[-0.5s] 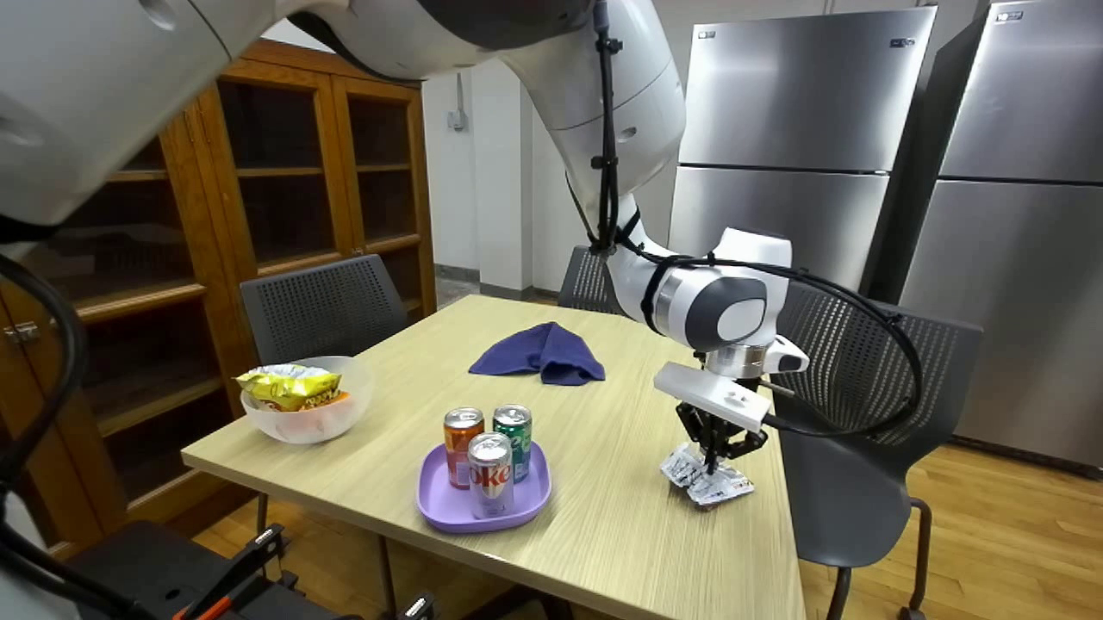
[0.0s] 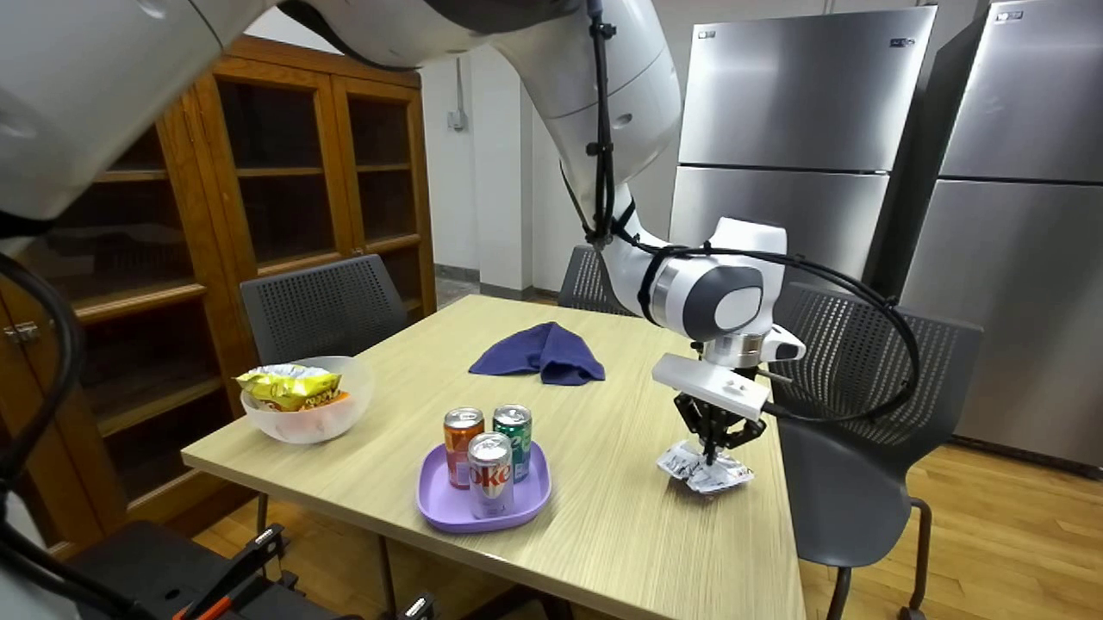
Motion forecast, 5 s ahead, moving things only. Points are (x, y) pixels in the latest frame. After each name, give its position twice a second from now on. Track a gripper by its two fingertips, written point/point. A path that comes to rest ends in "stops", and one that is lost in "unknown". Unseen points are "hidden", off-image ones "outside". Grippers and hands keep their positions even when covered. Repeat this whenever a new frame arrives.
silver snack packet: (705, 467) (673, 434) (641, 402) (604, 371) (548, 351) (489, 342) (426, 340) (369, 342) (324, 347) (299, 359) (295, 366)
gripper: (710, 464)/(709, 464) (703, 432)/(702, 431) (665, 394)/(665, 394) (609, 363)/(609, 363) (553, 341)/(552, 341) (490, 330)/(490, 330) (428, 328)/(427, 328) (366, 330)/(366, 330) (323, 333)/(322, 333) (296, 347)/(295, 347) (296, 355)/(296, 355)

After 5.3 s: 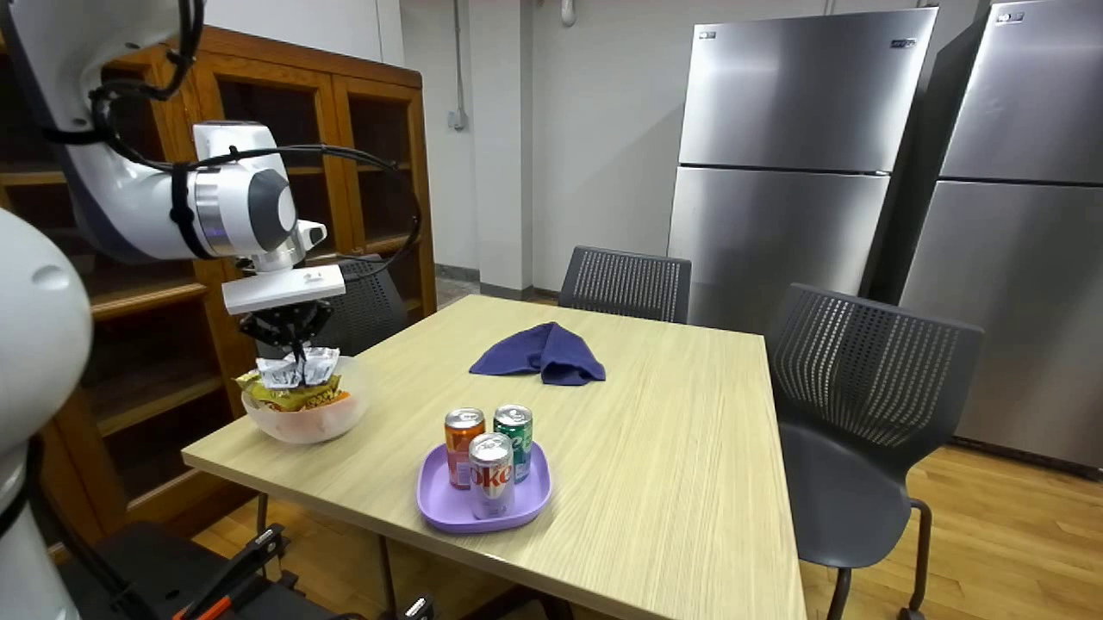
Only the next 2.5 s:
gripper: (301, 357)/(300, 357) (315, 361)/(304, 364) (333, 344)/(289, 356) (354, 320)/(298, 333) (388, 306)/(332, 315) (426, 289)/(371, 296)

